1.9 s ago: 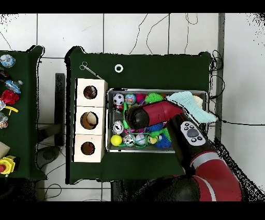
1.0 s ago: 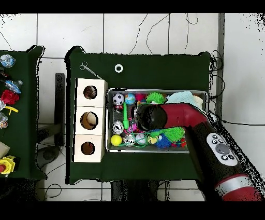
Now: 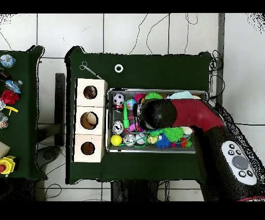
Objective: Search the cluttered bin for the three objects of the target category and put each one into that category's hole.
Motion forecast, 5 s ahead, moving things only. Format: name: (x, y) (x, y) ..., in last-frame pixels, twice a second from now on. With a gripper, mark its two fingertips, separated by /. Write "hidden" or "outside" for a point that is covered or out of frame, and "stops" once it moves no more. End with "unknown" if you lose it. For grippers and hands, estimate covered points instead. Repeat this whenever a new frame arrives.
gripper: (143, 107)/(146, 107) (144, 126)/(147, 126) (150, 127)/(153, 126) (156, 128)/(158, 128) (159, 130)/(162, 130) (160, 114)/(163, 113) (157, 92)/(160, 92) (156, 85)/(159, 85) (153, 78)/(156, 78) (148, 73)/(151, 73) (135, 76)/(138, 76)

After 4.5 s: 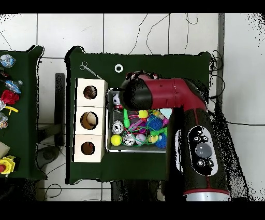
small brown and yellow plush doll: hidden hidden (110, 94) (101, 107) (107, 117) (120, 120) (122, 124) (111, 130) (98, 135) stops
gripper: (145, 74)/(148, 74) (129, 78)/(132, 78) (104, 90)/(108, 90) (95, 104)/(99, 104) (111, 118)/(115, 118) (123, 121)/(126, 121) (121, 122)/(125, 122) (110, 129)/(113, 129) (95, 134)/(98, 134) (94, 132)/(98, 132) (96, 131)/(99, 131)

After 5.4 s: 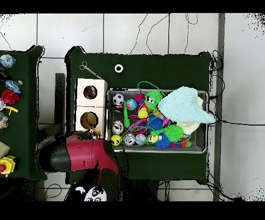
small brown and yellow plush doll: (94, 133) (83, 134) (82, 139) (90, 142) (96, 145) (93, 146) (89, 147) stops
gripper: (92, 131)/(96, 131) (81, 132)/(84, 132) (79, 136)/(83, 137) (91, 142)/(94, 143) (95, 144)/(98, 144) (91, 146)/(93, 146) (87, 147)/(90, 148) (89, 147)/(92, 148) (93, 145)/(95, 146) (92, 144)/(98, 146) (91, 145)/(98, 146)

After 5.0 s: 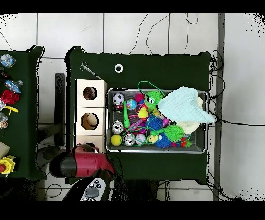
gripper: (91, 145)/(98, 146) (93, 147)/(93, 147) (91, 143)/(91, 143) (89, 145)/(89, 145) (87, 146)/(87, 146) (122, 125)/(122, 125) (146, 123)/(146, 123) (163, 130)/(163, 130) (164, 137)/(164, 137) (159, 139)/(159, 139) (152, 140)/(158, 140)

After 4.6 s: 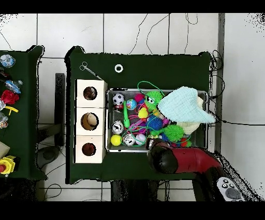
gripper: (157, 139)/(157, 139) (152, 140)/(159, 141) (151, 144)/(159, 145) (146, 144)/(154, 144) (144, 146)/(152, 146) (146, 146)/(154, 147) (151, 147)/(159, 147) (157, 147)/(165, 147) (158, 147)/(165, 147) (154, 146)/(162, 146) (148, 143)/(156, 143)

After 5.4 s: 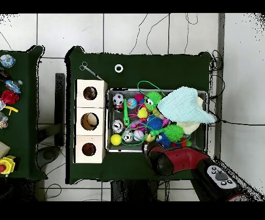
pale yellow plush toy: (150, 137) (149, 135) (152, 131) hidden hidden hidden hidden hidden hidden hidden (153, 139)
gripper: (147, 141)/(153, 141) (150, 140)/(150, 140) (156, 135)/(156, 135) (158, 130)/(158, 130) (155, 129)/(155, 129) (153, 127)/(162, 128) (156, 132)/(164, 133) (149, 135)/(157, 136) (147, 135)/(155, 135) (156, 137)/(164, 138) (155, 139)/(163, 139)

